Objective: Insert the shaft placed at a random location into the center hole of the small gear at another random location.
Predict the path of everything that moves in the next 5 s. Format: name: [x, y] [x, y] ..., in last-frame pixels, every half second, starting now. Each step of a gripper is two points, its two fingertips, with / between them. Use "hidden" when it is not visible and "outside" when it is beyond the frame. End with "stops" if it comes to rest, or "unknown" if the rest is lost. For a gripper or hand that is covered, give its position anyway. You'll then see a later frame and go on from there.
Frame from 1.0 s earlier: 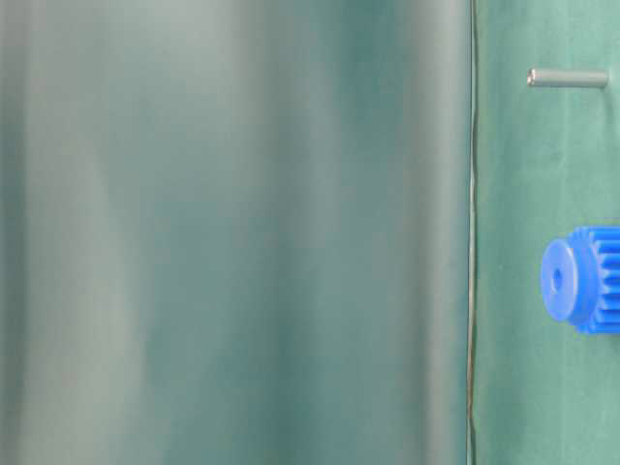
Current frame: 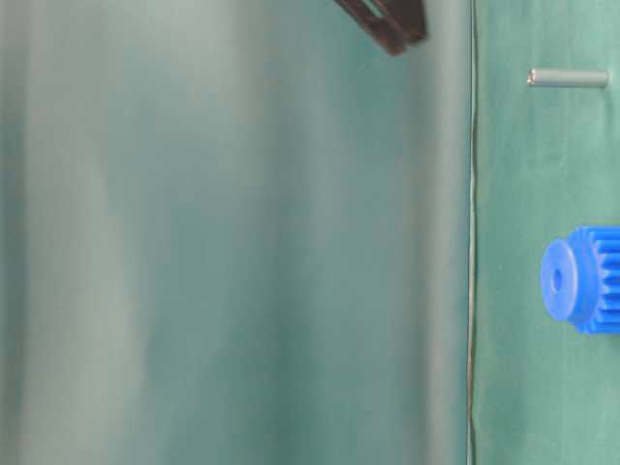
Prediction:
silver metal shaft: [568, 78] [568, 78] [568, 78] [542, 77] [498, 74] [473, 83] [476, 128] [484, 232] [500, 252] [516, 273] hidden
black robot gripper: [418, 41]/[398, 52] [468, 62]/[449, 67] [518, 83]/[501, 82] [513, 89]/[499, 86] [470, 85]/[463, 83] [446, 94]/[442, 91] [448, 139]/[444, 136] [455, 244]/[451, 240] [471, 265]/[466, 260] [487, 287]/[481, 281] [509, 295]/[503, 289]

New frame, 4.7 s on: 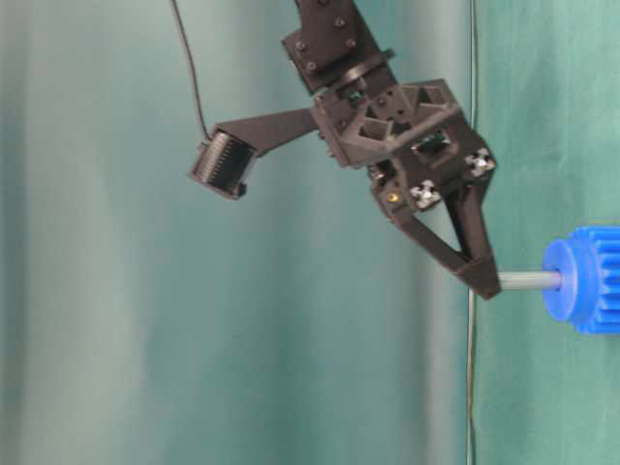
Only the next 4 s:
silver metal shaft: [522, 281] hidden hidden hidden [581, 279] stops
black robot gripper: [493, 295]/[487, 290] [520, 295]/[514, 289] [547, 294]/[541, 288] [560, 298]/[539, 283] [506, 301]/[479, 280] [458, 257]/[433, 241] [440, 172]/[417, 168] [428, 108]/[406, 114] [427, 106]/[406, 111]

